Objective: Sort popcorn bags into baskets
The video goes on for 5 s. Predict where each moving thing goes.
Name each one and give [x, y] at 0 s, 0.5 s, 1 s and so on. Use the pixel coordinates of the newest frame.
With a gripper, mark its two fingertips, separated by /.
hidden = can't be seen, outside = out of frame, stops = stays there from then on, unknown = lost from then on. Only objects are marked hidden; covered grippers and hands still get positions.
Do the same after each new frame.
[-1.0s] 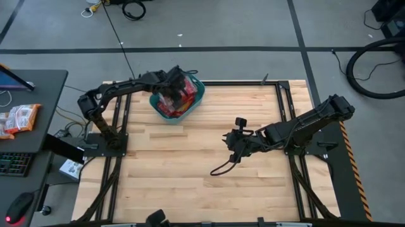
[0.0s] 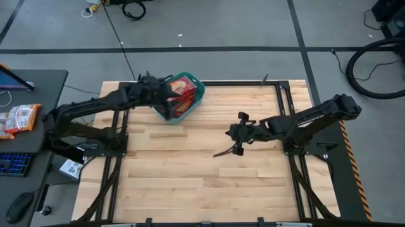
robot's left gripper: [182, 95]/[184, 101] [171, 104]/[173, 109] [162, 110]/[164, 116] [157, 112]/[158, 118] stops
robot's right gripper: [225, 134]/[225, 134] [231, 126]/[232, 125] [242, 120]/[242, 120] [246, 116]/[246, 115] [247, 114]/[247, 114] [252, 102]/[252, 102] stops

